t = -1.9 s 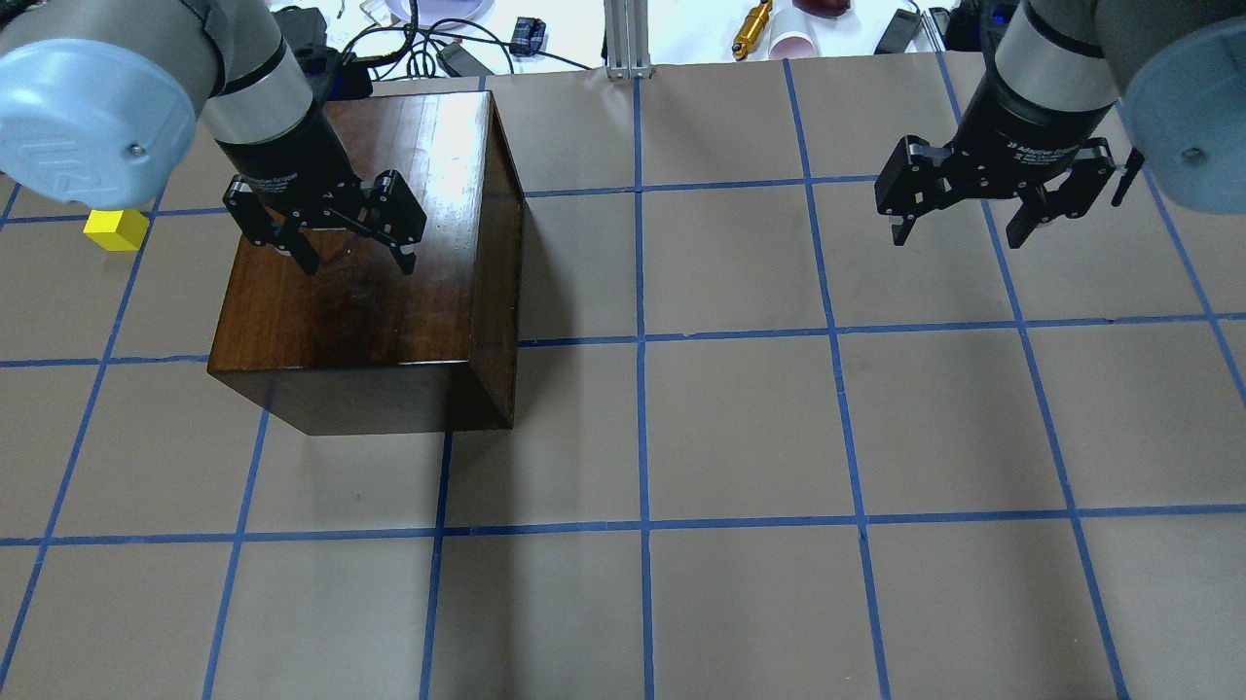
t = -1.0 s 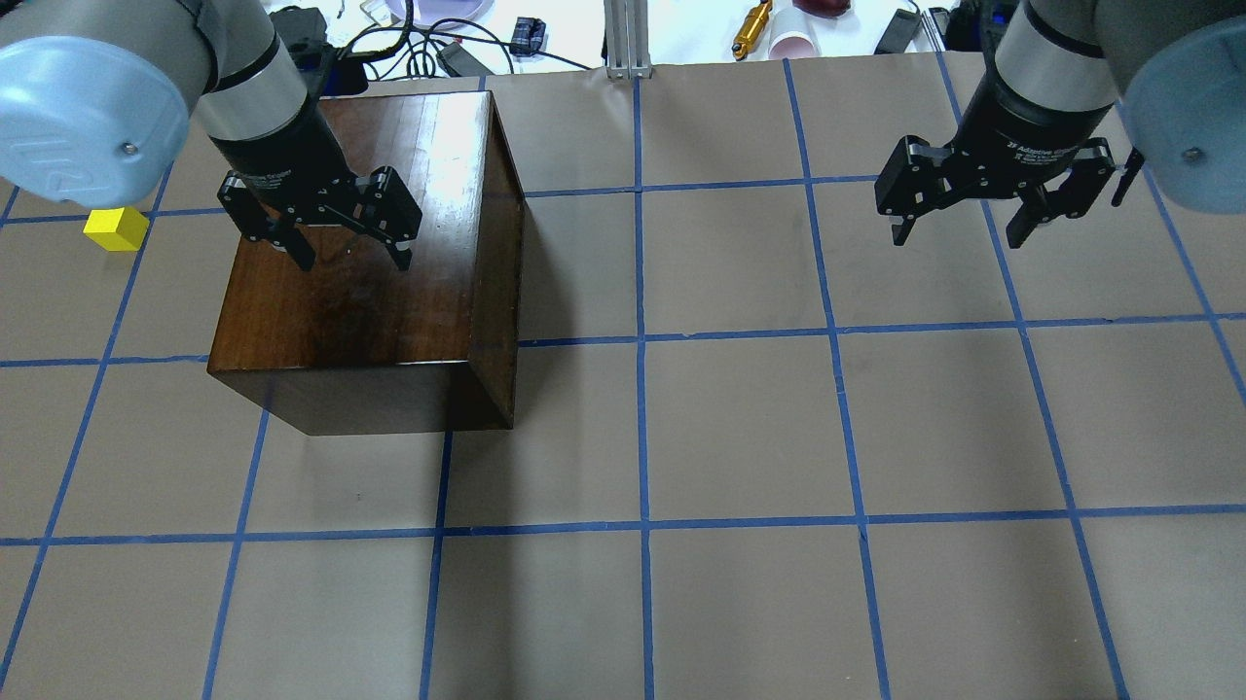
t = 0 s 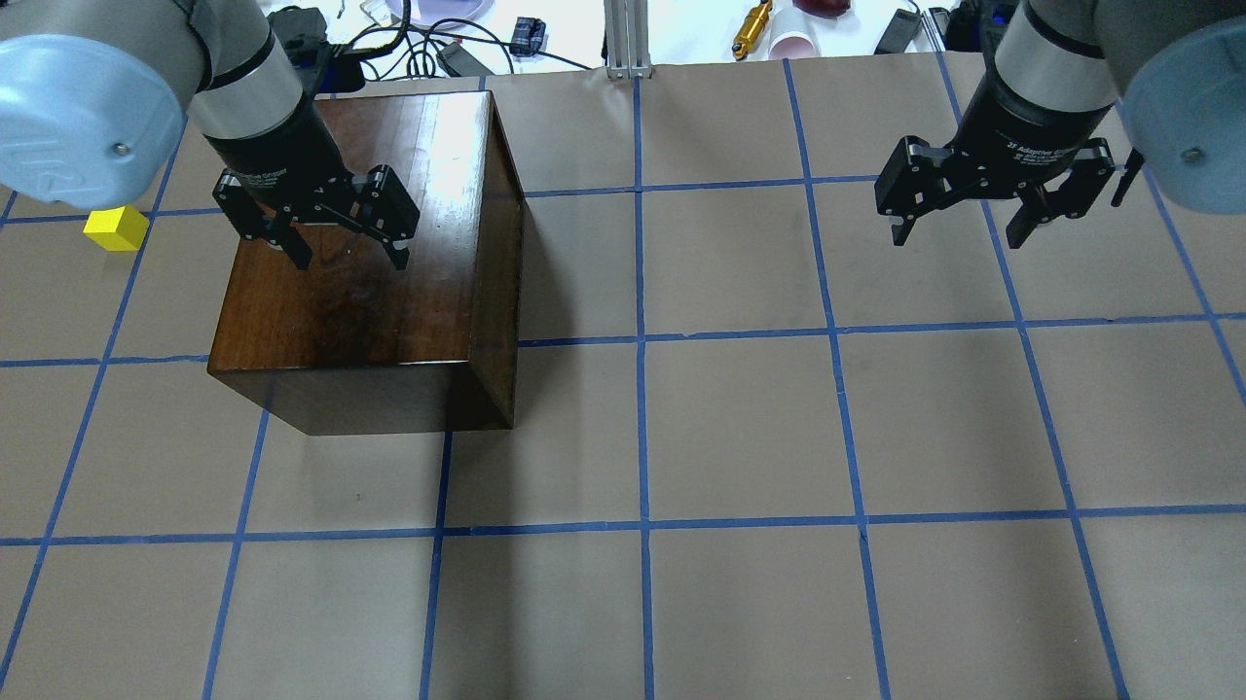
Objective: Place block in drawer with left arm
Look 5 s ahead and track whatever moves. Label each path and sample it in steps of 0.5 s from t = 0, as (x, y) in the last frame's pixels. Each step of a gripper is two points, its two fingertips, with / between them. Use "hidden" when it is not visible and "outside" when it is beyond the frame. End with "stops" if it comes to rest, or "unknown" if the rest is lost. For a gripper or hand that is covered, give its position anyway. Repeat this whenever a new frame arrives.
left gripper: (304, 266)/(401, 266) (286, 259)/(385, 256) (215, 237)/(308, 233) (138, 212)/(224, 209) (74, 192)/(152, 188) (124, 206)/(188, 204) (167, 229)/(222, 226) (193, 248)/(240, 239) (202, 259)/(244, 242) stops

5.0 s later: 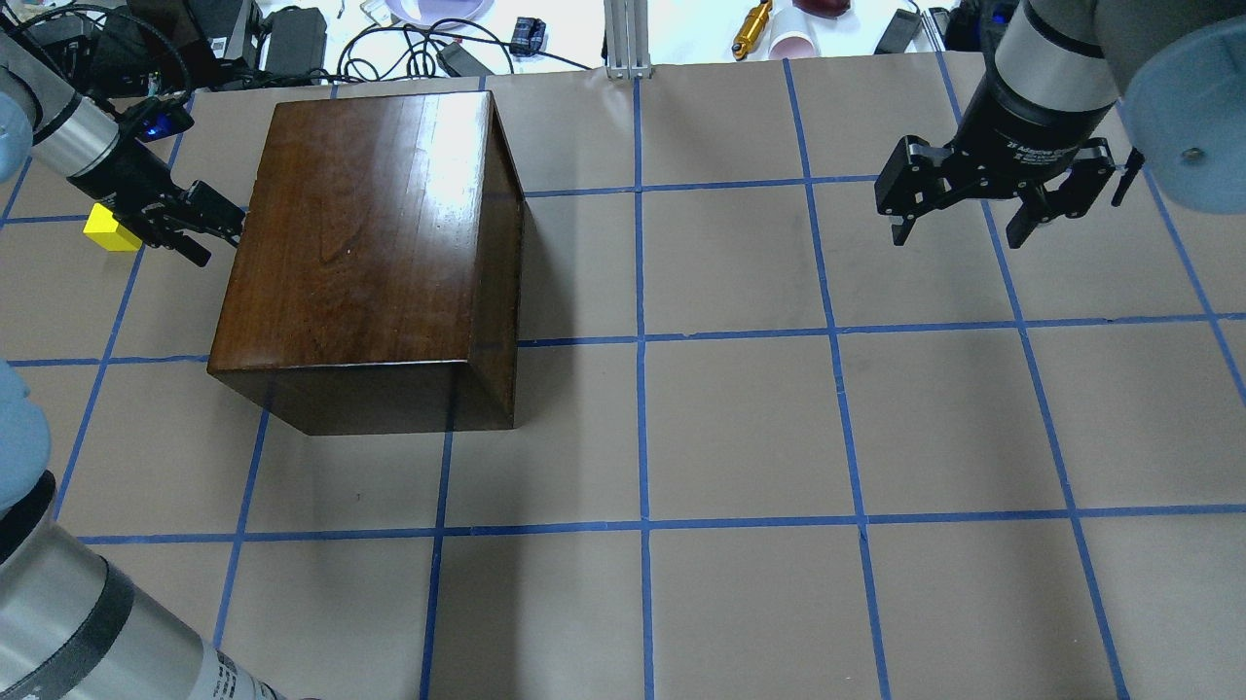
wooden drawer: hidden (327, 259) (309, 260) (292, 261) (284, 261) (277, 261) (261, 262) (247, 263) (233, 264) (225, 264) (220, 264)
left gripper: (204, 262)/(245, 243) (201, 257)/(240, 243) (184, 256)/(228, 244) (167, 254)/(216, 245) (159, 248)/(208, 243) (150, 243)/(201, 241) (136, 238)/(188, 241) (120, 233)/(173, 239) (105, 230)/(159, 241) (95, 229)/(150, 239) (72, 216)/(127, 222)

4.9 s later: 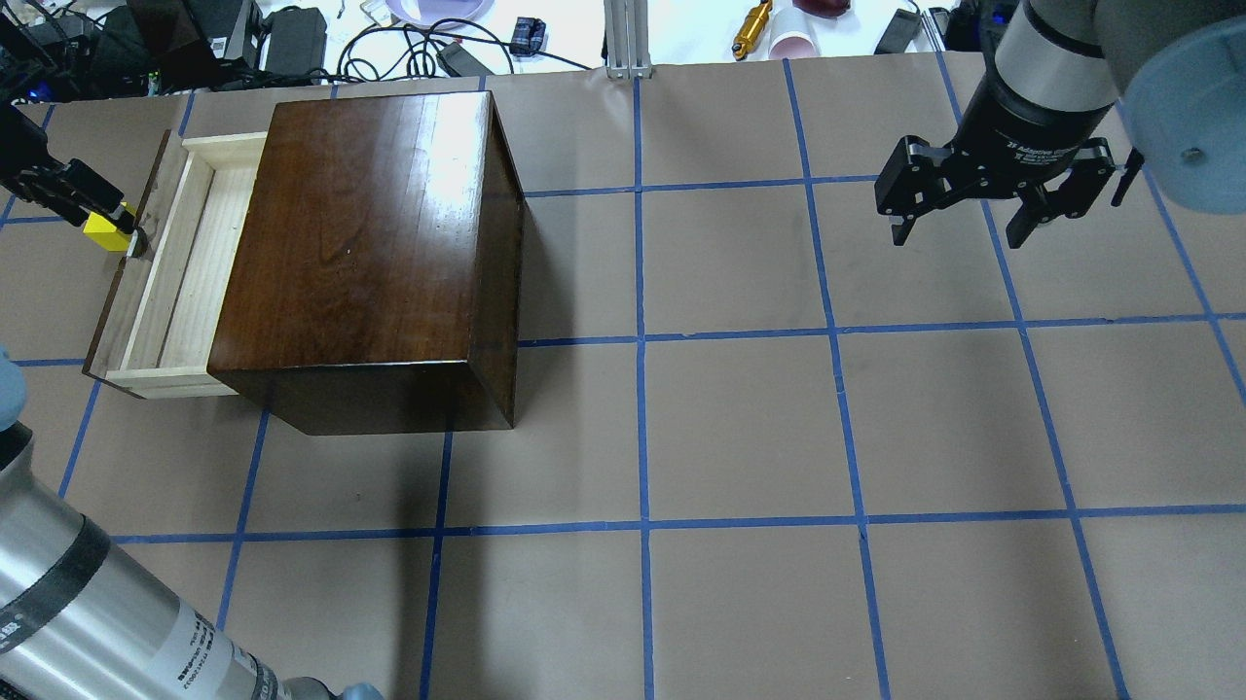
yellow block: (113, 227) (111, 226) (111, 226) (111, 226) (110, 227) (109, 227) (92, 213) (38, 167) (24, 131) (136, 137) (188, 188)
left gripper: (82, 222)/(134, 227) (49, 204)/(110, 209) (41, 203)/(107, 206) (53, 210)/(118, 211) (75, 222)/(131, 218) (82, 226)/(134, 220) (62, 204)/(116, 213) (15, 154)/(65, 167) (1, 117)/(46, 129) (97, 124)/(167, 137) (149, 174)/(217, 186)

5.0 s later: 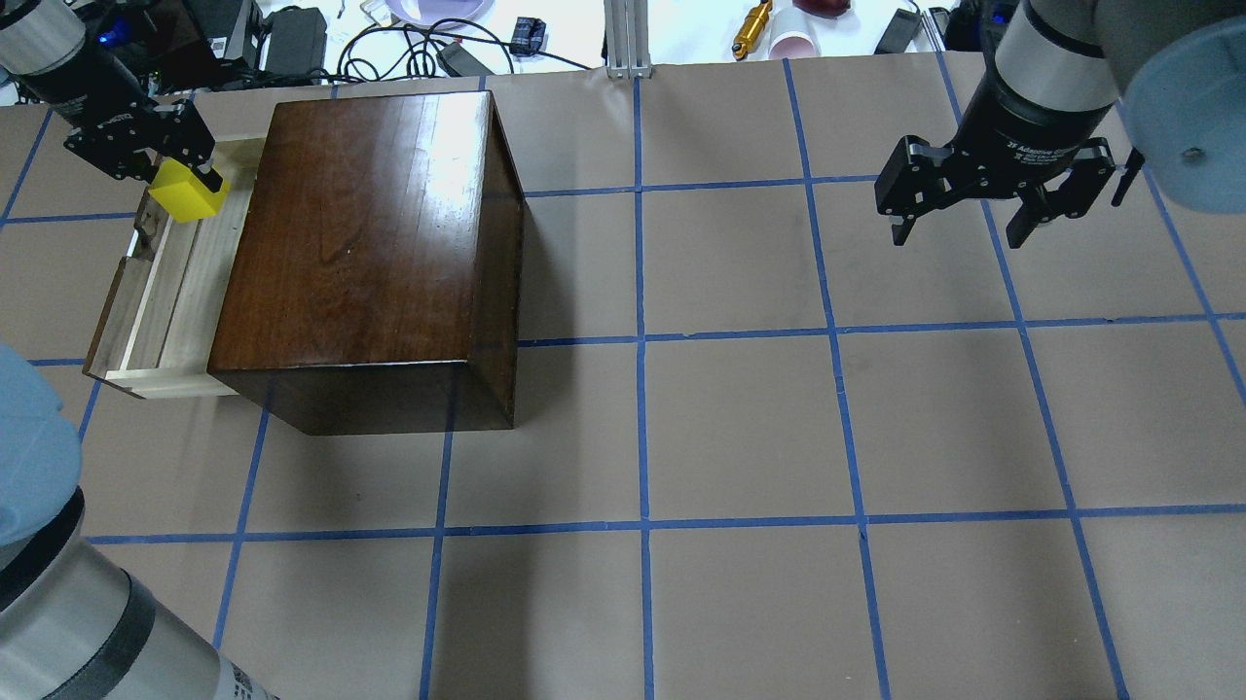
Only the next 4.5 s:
yellow block: (189, 189) (200, 209) (211, 229) (217, 239) stops
left gripper: (150, 175)/(218, 187) (165, 199)/(227, 201) (179, 223)/(237, 215) (168, 220)/(232, 208) (132, 190)/(211, 180) (143, 171)/(235, 161) (196, 167)/(293, 156) (218, 170)/(315, 159) (241, 190)/(340, 182) (257, 206)/(356, 200)

